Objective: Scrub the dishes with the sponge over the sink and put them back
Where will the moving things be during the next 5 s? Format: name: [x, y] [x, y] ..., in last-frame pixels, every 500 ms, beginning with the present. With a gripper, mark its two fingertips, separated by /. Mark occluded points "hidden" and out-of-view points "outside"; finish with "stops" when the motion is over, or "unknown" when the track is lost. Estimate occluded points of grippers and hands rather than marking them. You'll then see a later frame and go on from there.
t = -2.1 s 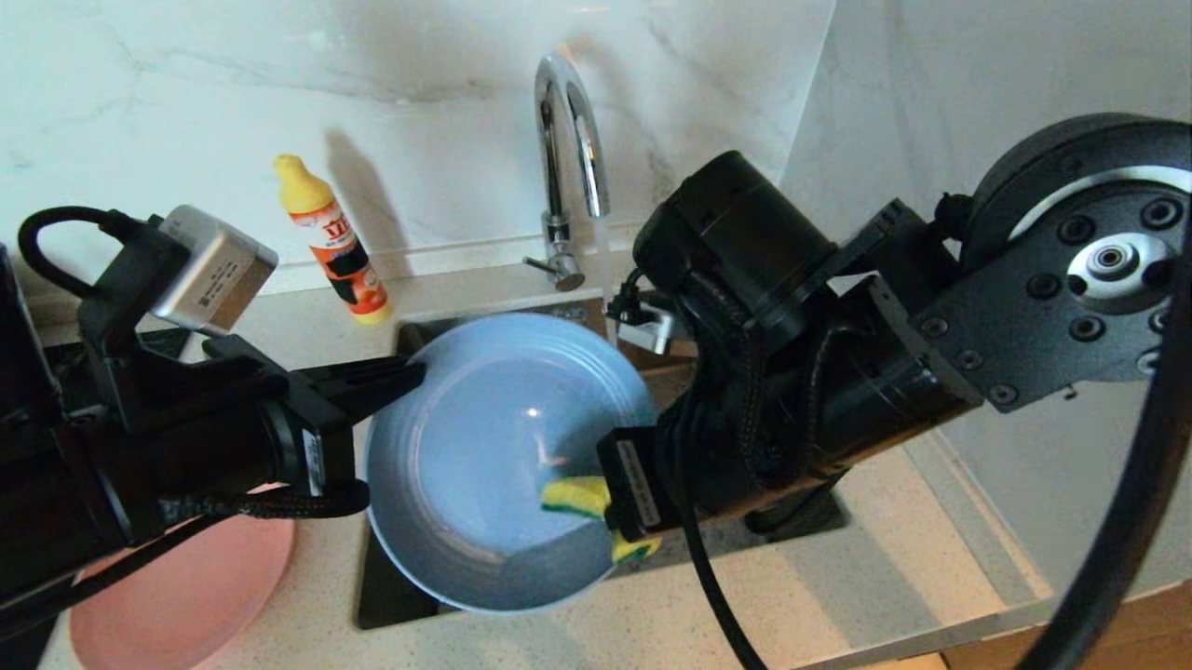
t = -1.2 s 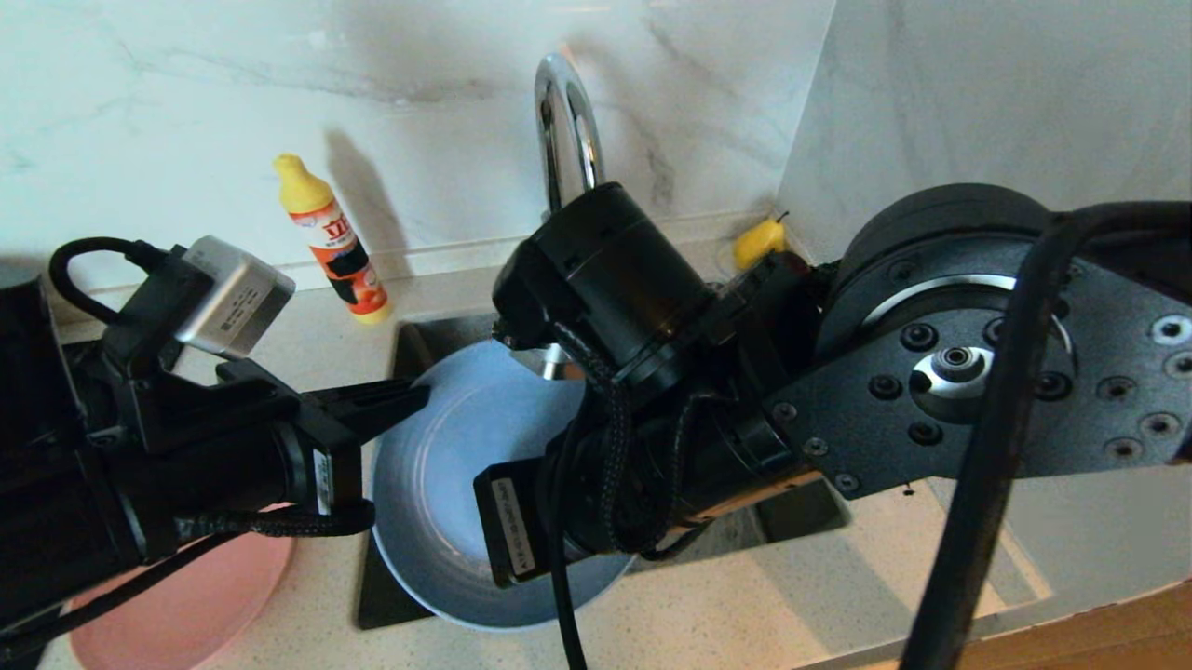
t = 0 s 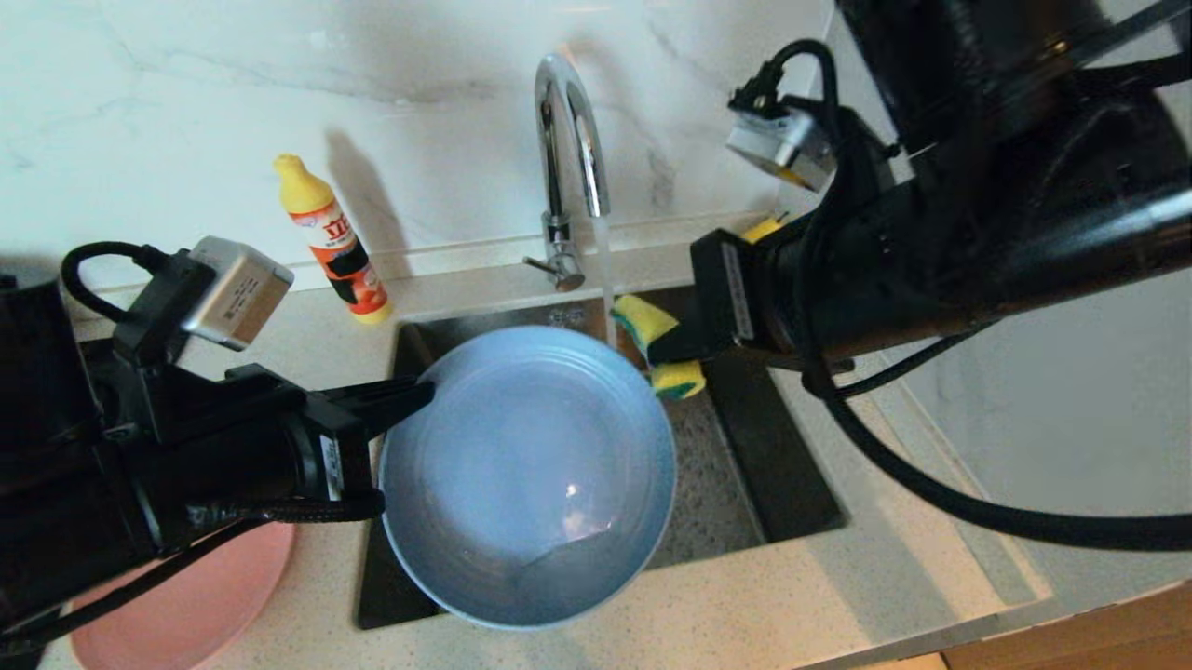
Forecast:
blue plate: [527, 476] [564, 439] [596, 408] [617, 393] [621, 390] [596, 382] [520, 377] [438, 336] [402, 310] [387, 317] [335, 340]
yellow and green sponge: [659, 346] [724, 323] [768, 327] [775, 373] [775, 382] [775, 385] [778, 399] [790, 395] [798, 398] [804, 416] [815, 436]
robot's left gripper: [423, 388]/[424, 388] [457, 393]/[458, 393] [510, 360]/[511, 360] [535, 353]/[536, 353] [545, 348]/[546, 348] [522, 343]/[523, 343] [446, 335]/[447, 335] [348, 289]/[350, 289] [298, 243]/[299, 243] [295, 270]/[296, 270] [220, 321]/[221, 321]
robot's right gripper: [644, 362]/[646, 362] [723, 308]/[725, 309] [761, 340]/[763, 341] [768, 390]/[770, 391] [768, 401]/[770, 401] [768, 404]/[770, 404] [770, 419]/[772, 419] [789, 411]/[791, 412] [789, 418]/[791, 418] [796, 433]/[798, 434] [812, 462]/[814, 462]

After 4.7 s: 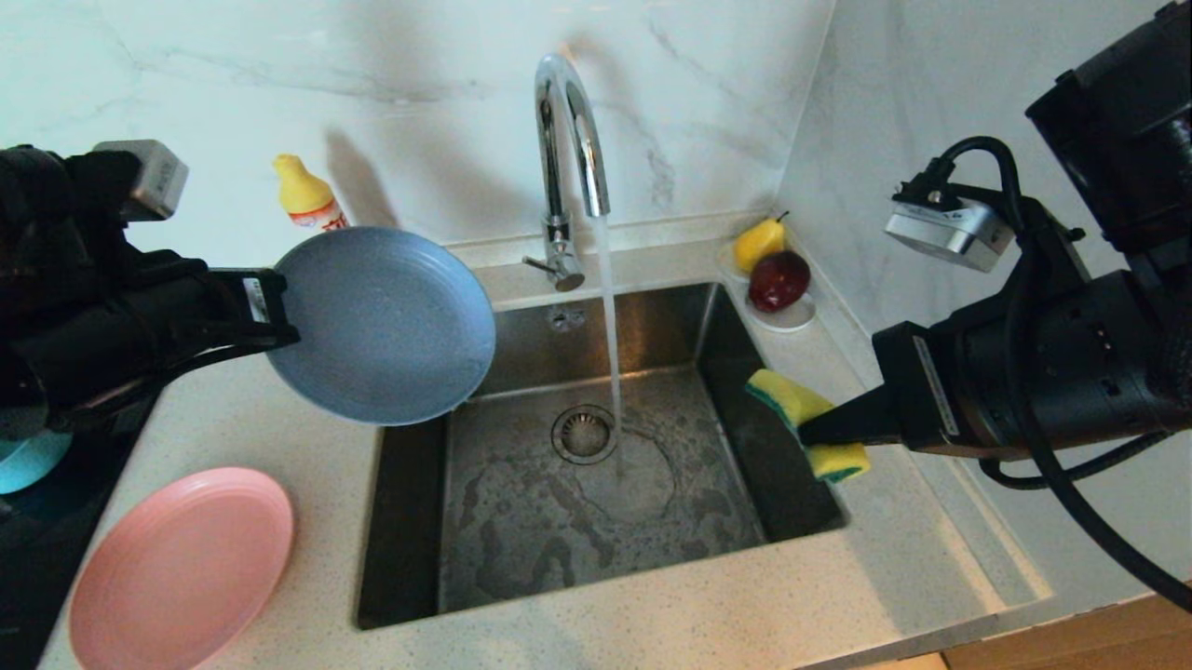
blue plate: [380, 326] [296, 352] [217, 342] [142, 313] [114, 318] [98, 332] [114, 341] [146, 349] [190, 393] [220, 382] [231, 367]
yellow and green sponge: [808, 426] [821, 445] [826, 460] [827, 471] [815, 473] [800, 474] [790, 477] [781, 480] [771, 476] [775, 489] [772, 488]
robot's left gripper: [271, 284]/[273, 284] [175, 339]/[177, 338] [80, 341]/[82, 340] outside outside outside outside [40, 373]/[41, 372] [93, 405]/[94, 405] [129, 399]/[130, 398] [147, 389]/[148, 388]
robot's right gripper: [802, 444]/[804, 445] [816, 466]/[818, 466] [821, 479]/[823, 480] [823, 490]/[825, 490] [812, 489]/[814, 489] [791, 491]/[793, 491] [785, 495]/[787, 495] [775, 497]/[777, 497] [764, 495]/[766, 495] [770, 507]/[772, 507] [765, 506]/[767, 506]

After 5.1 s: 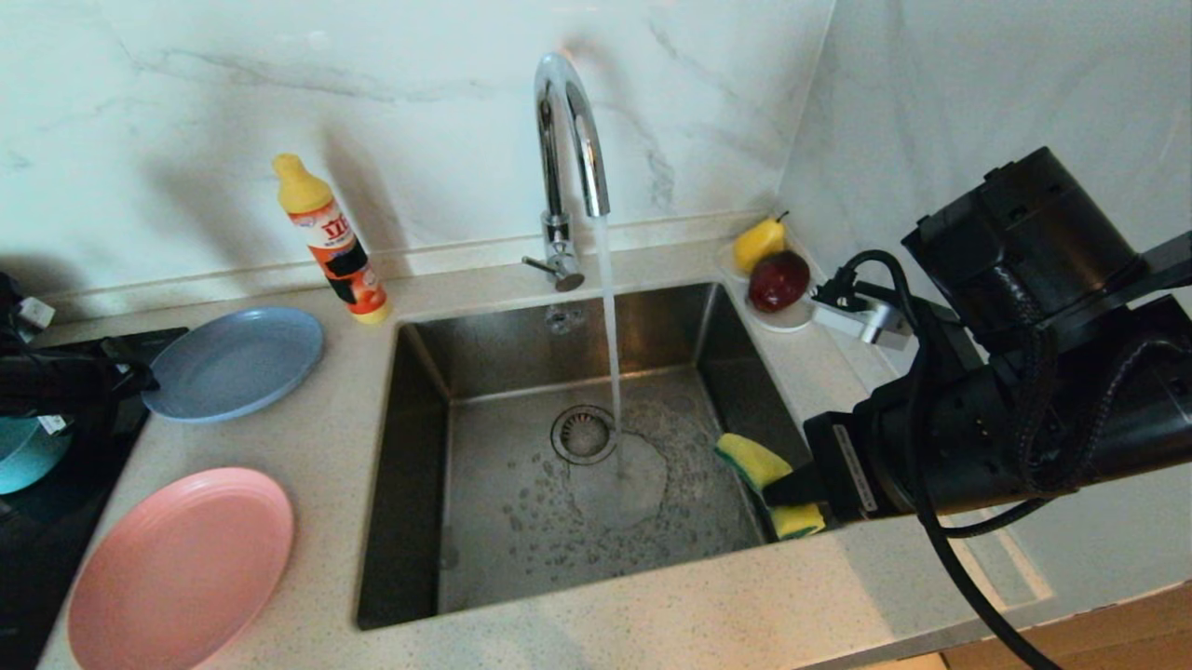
yellow and green sponge: [771, 488] [768, 484] [767, 477] [780, 478] [792, 484] [793, 486] [791, 488] [793, 494] [799, 502] stops
robot's left gripper: [147, 388]/[148, 388] [127, 387]/[160, 362] [96, 370]/[137, 336] [93, 443]/[94, 442] [28, 521]/[30, 520] [52, 584]/[107, 567] [43, 598]/[132, 565] [71, 619]/[164, 577] [76, 610]/[170, 563] [96, 593]/[180, 539] [98, 590]/[182, 538]
robot's right gripper: [765, 506]/[767, 506] [761, 502]/[763, 502] [761, 494]/[763, 494] [770, 488]/[772, 488] [790, 501]/[792, 501] [788, 504]/[790, 504] [785, 507]/[787, 507] [790, 521]/[792, 521] [795, 522]/[796, 522] [796, 526]/[798, 526] [808, 518]/[810, 518]

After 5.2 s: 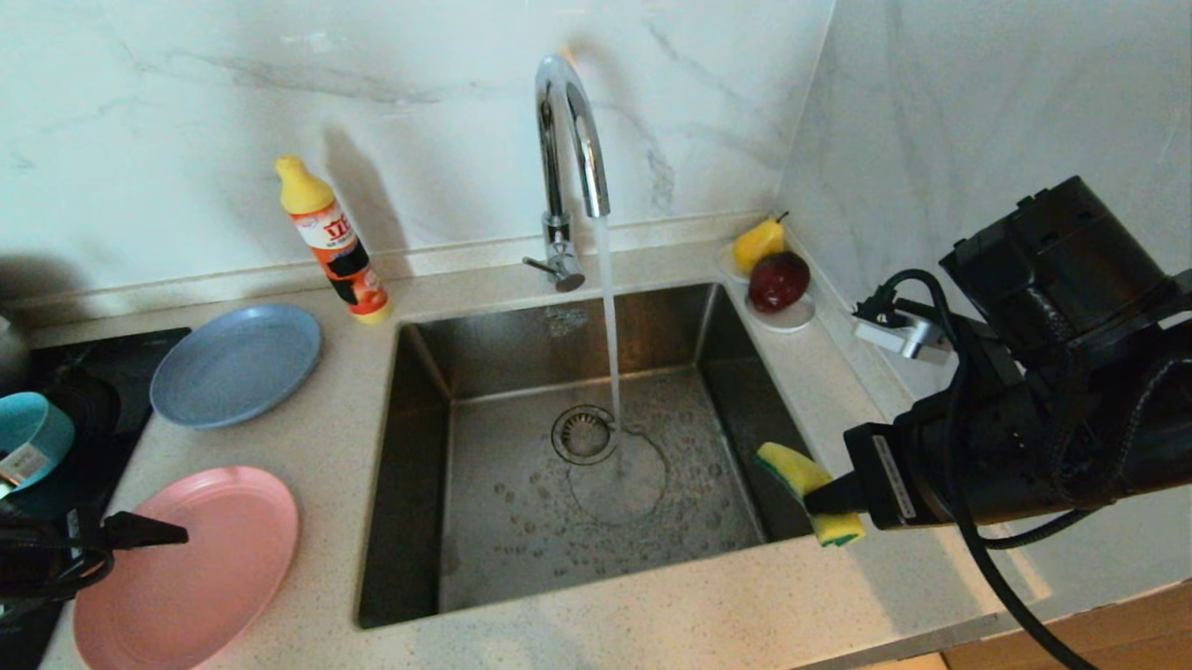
pink plate: [186, 569] [204, 551] [223, 533] [235, 514] [259, 474] [360, 432] [495, 404] [567, 405] [602, 400] [607, 415] [573, 413]
robot's left gripper: [98, 589]/[182, 537] [115, 581]/[167, 548] [139, 562]/[140, 561] [130, 547]/[131, 546] [139, 502]/[140, 502] [243, 443]/[244, 443] [400, 403]/[401, 403] [477, 404]/[478, 404] [516, 396]/[517, 395] [550, 411]/[551, 410] [495, 406]/[496, 405]

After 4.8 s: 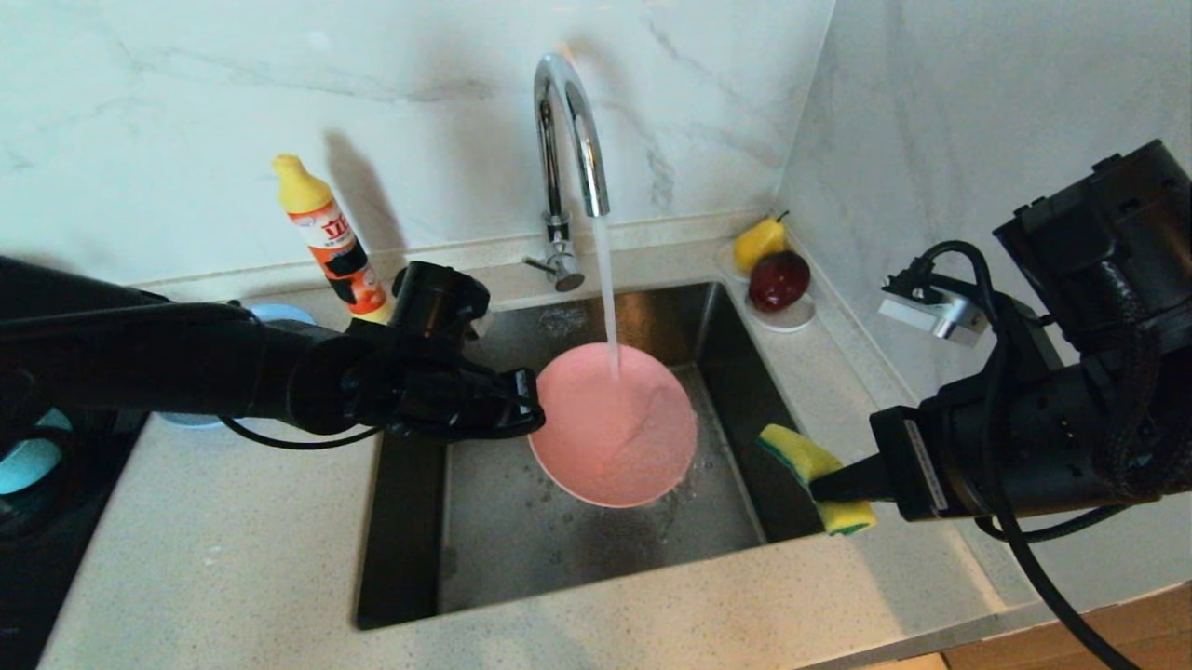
pink plate: [611, 424] [518, 394] [436, 324] [437, 354] [437, 384] [441, 425] [452, 488] [463, 552] [480, 577] [505, 543] [516, 536]
yellow and green sponge: [818, 480] [816, 499] [818, 504] [822, 511] [826, 517] [805, 520] [733, 516] [661, 512] [597, 520] [543, 546] [507, 571]
robot's left gripper: [527, 414]/[528, 414] [428, 377]/[429, 377] [326, 302]/[328, 302] [274, 227]/[276, 227] [287, 272]/[289, 272] [329, 381]/[330, 381] [332, 460]/[334, 460] [373, 491]/[374, 491] [388, 472]/[389, 473] [417, 438]/[417, 439] [427, 436]/[428, 437]
robot's right gripper: [813, 499]/[815, 499] [812, 517]/[814, 517] [813, 522]/[815, 522] [815, 522]/[817, 522] [818, 528]/[820, 528] [824, 537]/[826, 536] [795, 495]/[796, 495] [685, 502]/[687, 502] [571, 570]/[574, 569] [527, 578]/[530, 577] [489, 604]/[492, 603]

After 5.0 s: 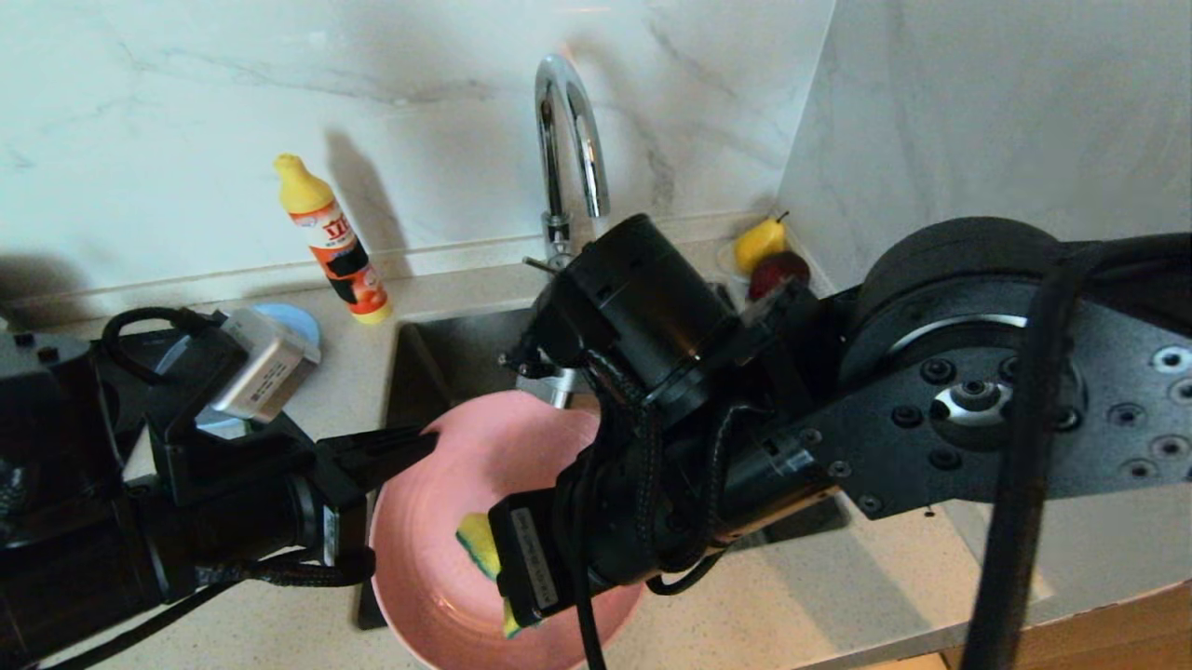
pink plate: [516, 536] [517, 538] [512, 543] [509, 547] [505, 539] [502, 523] [505, 522] [505, 542] [508, 541] [511, 524] [514, 506]
yellow and green sponge: [507, 571] [484, 595] [484, 592] [511, 526] [560, 509] [585, 535] [543, 563] [500, 544] [548, 502] [564, 524] [561, 566]
robot's left gripper: [427, 436]/[428, 437] [428, 437]/[429, 438] [423, 448]/[424, 449] [418, 445]/[419, 446] [411, 442]/[412, 443] [406, 418]/[407, 419] [411, 420]/[413, 420] [415, 444]/[416, 445] [417, 444]/[419, 444] [414, 419]/[415, 420] [419, 409]/[420, 410]
robot's right gripper: [489, 604]/[492, 603] [467, 633]/[470, 632] [467, 611]/[470, 610] [500, 538]/[502, 537] [562, 507]/[564, 507] [585, 550]/[587, 549] [531, 595]/[533, 594] [482, 561]/[485, 560] [531, 503]/[534, 502] [595, 525]/[597, 525] [535, 580]/[538, 580]

